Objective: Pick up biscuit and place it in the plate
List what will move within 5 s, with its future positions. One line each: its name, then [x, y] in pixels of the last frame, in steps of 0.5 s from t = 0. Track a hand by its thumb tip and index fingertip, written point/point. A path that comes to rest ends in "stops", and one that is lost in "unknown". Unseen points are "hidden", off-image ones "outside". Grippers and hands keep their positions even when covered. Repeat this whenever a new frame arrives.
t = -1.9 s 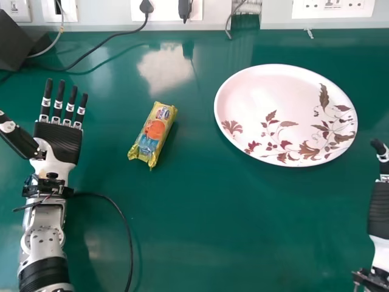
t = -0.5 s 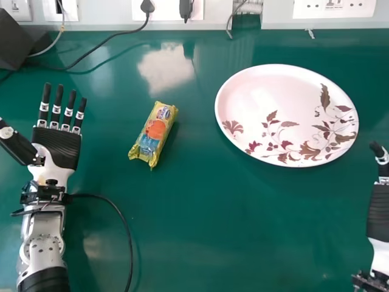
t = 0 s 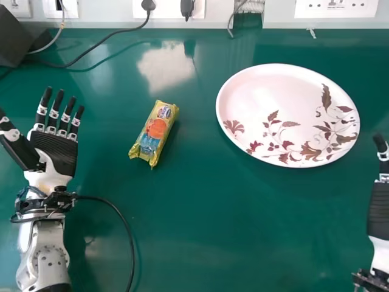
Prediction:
left robot hand: [0, 108]/[49, 88] [2, 97]/[50, 79] [11, 92]/[44, 72] [57, 91]/[61, 70] [85, 89]/[75, 69] [112, 92]/[92, 69] [134, 103]/[105, 80] [143, 110]/[112, 83] [153, 119]/[122, 91] [163, 122]/[132, 95] [172, 125]/[141, 100]
right robot hand: [388, 161]/[388, 123] [388, 157]/[388, 117] [388, 156]/[388, 115] [388, 155]/[388, 114] [388, 155]/[388, 113] stops

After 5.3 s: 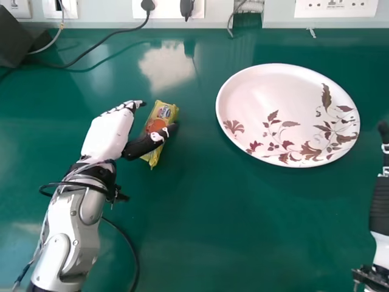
yellow biscuit packet: [154, 134] [154, 134] [154, 134] [159, 134] [163, 135] [163, 135] stops
left robot hand: [176, 126]/[145, 103] [174, 128]/[144, 108] [173, 130]/[143, 112] [171, 138]/[144, 119] [174, 144]/[148, 120] [174, 147]/[152, 117] [179, 148]/[161, 114] [185, 147]/[168, 111] [177, 149]/[160, 116] [171, 151]/[155, 119] [172, 148]/[157, 120]

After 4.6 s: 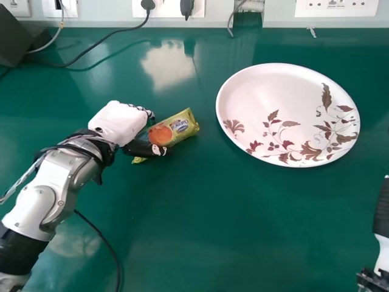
yellow biscuit packet: [163, 134] [165, 132] [163, 130] [162, 130] [162, 130] [164, 130] [167, 130] [169, 129] [170, 120] [174, 110] [179, 101]
left robot hand: [170, 151]/[154, 120] [172, 148]/[158, 120] [173, 144]/[159, 119] [172, 144]/[159, 119] [171, 143]/[159, 119] [173, 143]/[161, 119] [176, 143]/[162, 119] [178, 141]/[164, 117] [180, 133]/[164, 107] [185, 123]/[168, 97] [190, 114]/[172, 87]

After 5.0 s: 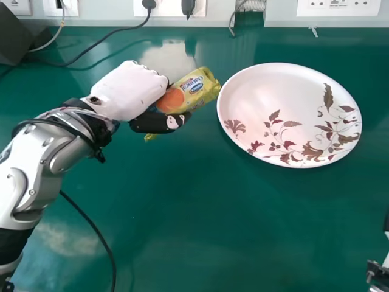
yellow biscuit packet: [179, 101] [196, 92] [213, 83] [226, 79] [244, 79] [262, 80] [278, 82] [293, 85] [299, 91] [300, 96] [296, 104]
left robot hand: [190, 114]/[172, 87] [207, 107]/[188, 77] [224, 100]/[205, 67] [237, 96]/[218, 63] [254, 96]/[236, 62] [272, 96]/[255, 65] [287, 98]/[271, 68] [301, 100]/[287, 72] [307, 106]/[294, 78] [307, 111]/[295, 85] [302, 118]/[292, 93]

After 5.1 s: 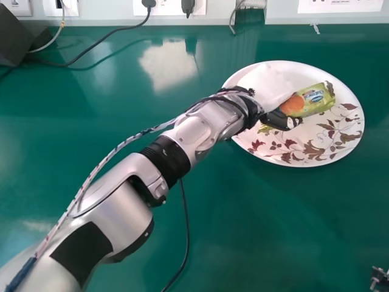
yellow biscuit packet: [295, 106] [288, 110] [286, 112] [285, 113] [284, 114] stops
left robot hand: [301, 120]/[292, 95] [294, 124]/[286, 99] [292, 126]/[286, 101] [291, 129]/[286, 100] [290, 131]/[286, 99] [289, 134]/[286, 97] [288, 134]/[284, 97] [287, 134]/[282, 96] [286, 133]/[280, 94] [284, 132]/[278, 92] [286, 127]/[279, 83]

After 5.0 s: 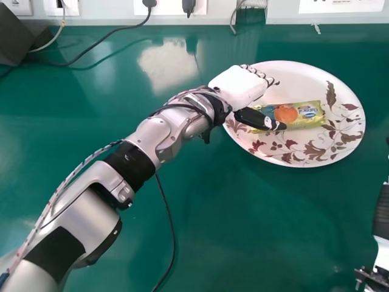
left robot hand: [286, 127]/[279, 83] [289, 122]/[281, 77] [280, 114]/[269, 71] [264, 101]/[252, 61] [239, 83]/[225, 45] [201, 72]/[188, 40] [164, 65]/[159, 37] [124, 60]/[136, 35] [77, 55]/[110, 35] [24, 59]/[83, 42] [3, 79]/[67, 51]
right robot hand: [388, 164]/[388, 123] [388, 161]/[388, 119] [388, 155]/[388, 112] [388, 152]/[387, 109] [388, 152]/[382, 109] [388, 151]/[378, 109] [388, 149]/[377, 106] [388, 147]/[374, 104] [388, 146]/[369, 102] [388, 143]/[364, 99] [388, 139]/[360, 97]

